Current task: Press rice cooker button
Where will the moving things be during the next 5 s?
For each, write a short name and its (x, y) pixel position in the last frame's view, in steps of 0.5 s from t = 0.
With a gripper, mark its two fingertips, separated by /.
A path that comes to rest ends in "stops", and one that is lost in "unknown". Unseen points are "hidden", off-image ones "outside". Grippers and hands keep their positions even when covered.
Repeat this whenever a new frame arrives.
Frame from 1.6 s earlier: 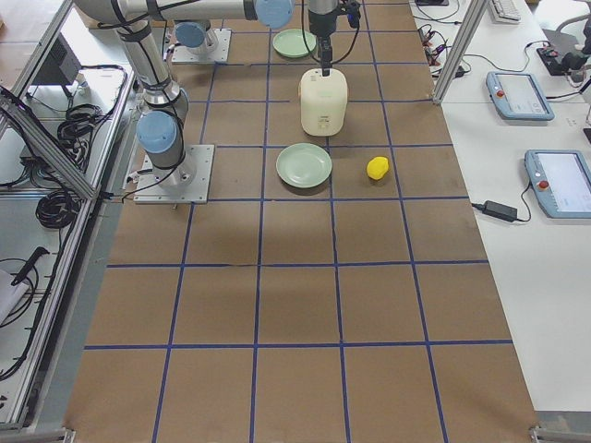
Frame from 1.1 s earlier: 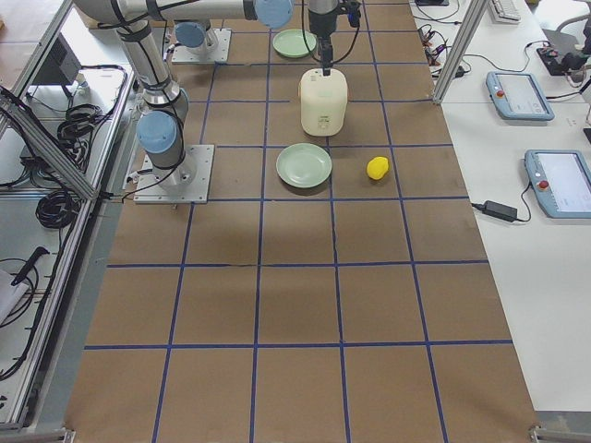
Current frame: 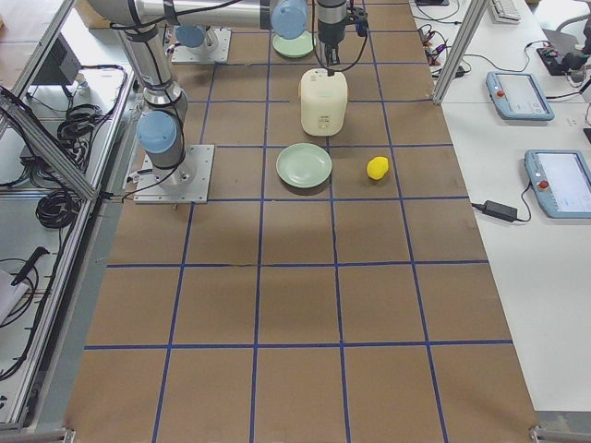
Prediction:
black robot gripper: (330, 77)/(331, 77) (334, 83)/(335, 83) (335, 87)/(337, 87) (332, 89)/(334, 89) (329, 91)/(331, 91) (328, 92)/(330, 92) (328, 94)/(330, 94) (329, 95)/(331, 95) (329, 93)/(331, 93) (329, 90)/(331, 90) (329, 83)/(331, 83)

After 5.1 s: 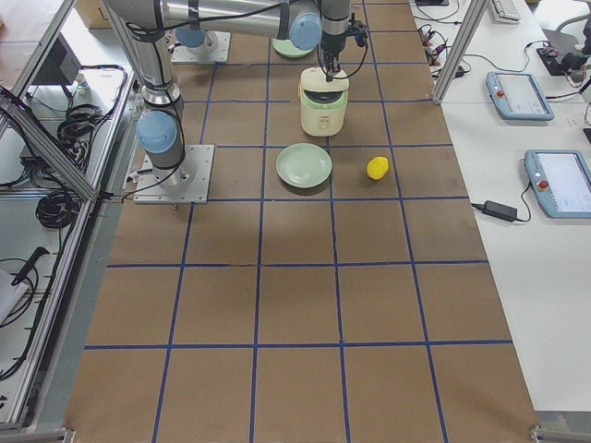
cream rice cooker: (324, 101) (324, 87) (324, 82) stops
black robot gripper: (329, 81)/(331, 81) (324, 68)/(326, 68) (324, 62)/(326, 62) (327, 61)/(329, 61) (328, 61)/(329, 61) (326, 62)/(328, 62) (327, 65)/(329, 65) (332, 70)/(333, 70) (332, 73)/(334, 73) stops

